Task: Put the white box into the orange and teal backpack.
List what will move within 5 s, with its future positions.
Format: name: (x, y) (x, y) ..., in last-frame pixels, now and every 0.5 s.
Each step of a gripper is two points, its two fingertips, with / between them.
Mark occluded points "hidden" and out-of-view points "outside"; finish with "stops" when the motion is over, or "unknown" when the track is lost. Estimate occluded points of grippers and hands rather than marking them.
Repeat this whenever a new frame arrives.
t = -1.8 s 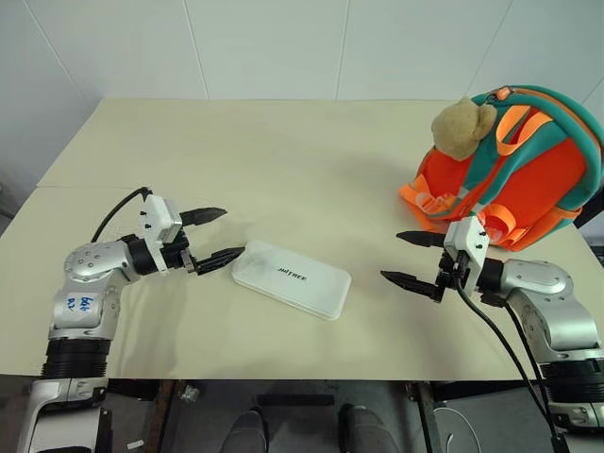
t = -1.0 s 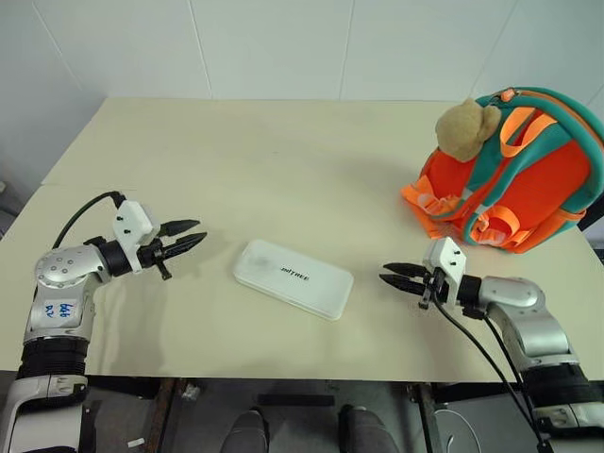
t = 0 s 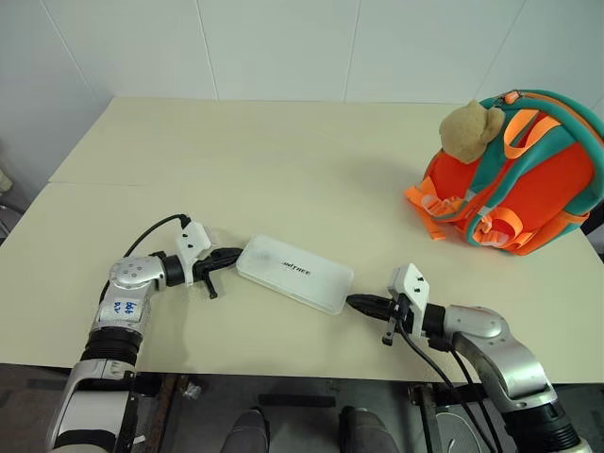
white box: (295, 275) (313, 271) (315, 272) (312, 274) (308, 273) (303, 273) (296, 276) (306, 272) (305, 267) (301, 265) (290, 263)
orange and teal backpack: (517, 176) (519, 176) (518, 176) (519, 176) (519, 176) (519, 176) (519, 176) (522, 178) (504, 170) (488, 162) (470, 157)
plush bear zipper charm: (470, 132) (473, 133) (471, 132) (472, 132) (472, 133) (473, 133) (473, 133) (476, 134) (456, 131) (439, 126) (419, 122)
left gripper: (243, 250)/(243, 253) (256, 269)/(256, 272) (257, 268)/(257, 272) (255, 264)/(260, 273) (260, 268)/(268, 268) (266, 271)/(275, 264) (275, 274)/(283, 268) (277, 273)/(285, 268) (279, 271)/(286, 266) (276, 271)/(283, 265) (266, 270)/(273, 265)
right gripper: (346, 298)/(346, 301) (367, 271)/(368, 275) (379, 261)/(371, 279) (383, 260)/(369, 292) (373, 265)/(360, 297) (363, 271)/(351, 303) (352, 270)/(341, 303) (377, 274)/(362, 305) (468, 228)/(436, 250) (473, 190)/(436, 203) (431, 175)/(404, 180)

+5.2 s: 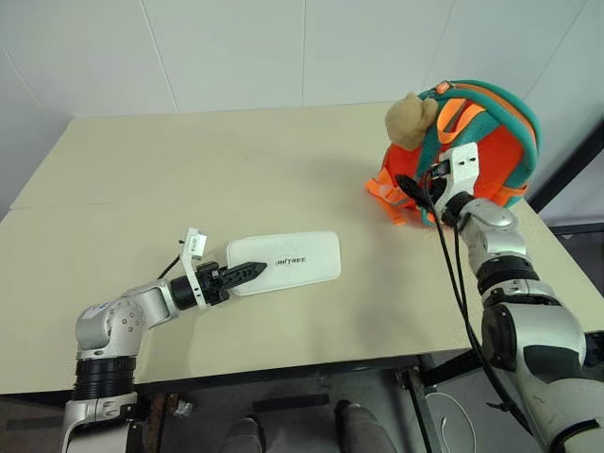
white box: (284, 262) (251, 253) (216, 243) (201, 210) (247, 210) (247, 208) (278, 213) hidden hidden hidden hidden
orange and teal backpack: (461, 155) (412, 179) (359, 212) (378, 234) (387, 238) (386, 241) (381, 235) (384, 239) (381, 238) stops
plush bear zipper charm: (410, 121) (359, 154) (305, 198) (326, 226) (338, 233) (343, 243) (327, 234) (332, 239) (326, 238) stops
left gripper: (261, 270)/(268, 264) (231, 261)/(237, 256) (198, 252)/(204, 248) (180, 222)/(186, 223) (219, 219)/(225, 224) (216, 214)/(221, 220) (273, 212)/(274, 236) (333, 226)/(331, 248) (287, 210)/(285, 254) (302, 199)/(300, 263) (335, 209)/(336, 273)
right gripper: (418, 175)/(395, 176) (385, 203)/(372, 205) (355, 241)/(350, 245) (364, 279)/(361, 283) (364, 284)/(361, 288) (362, 284)/(359, 288) (360, 281)/(357, 284) (358, 284)/(355, 286) (356, 283)/(353, 285) (351, 280)/(348, 284) (349, 279)/(346, 282)

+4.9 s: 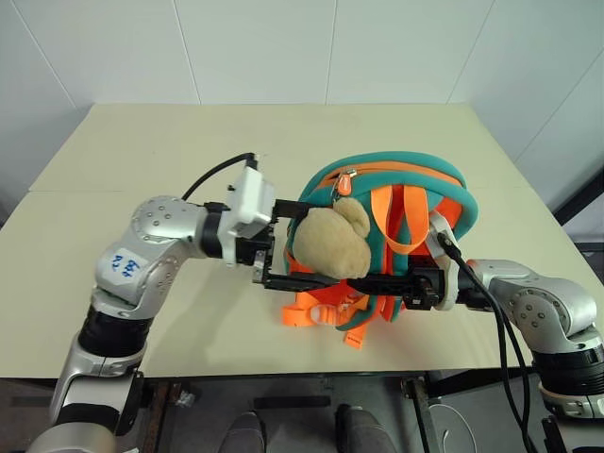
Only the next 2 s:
orange and teal backpack: (377, 238) (372, 232) (362, 232) (377, 234) (373, 235)
plush bear zipper charm: (331, 240) (311, 212) (249, 234) (276, 256) (274, 275)
left gripper: (340, 211)/(340, 280) (318, 200)/(319, 243) (257, 225)/(257, 256) (287, 253)/(286, 274) (282, 269)/(281, 292)

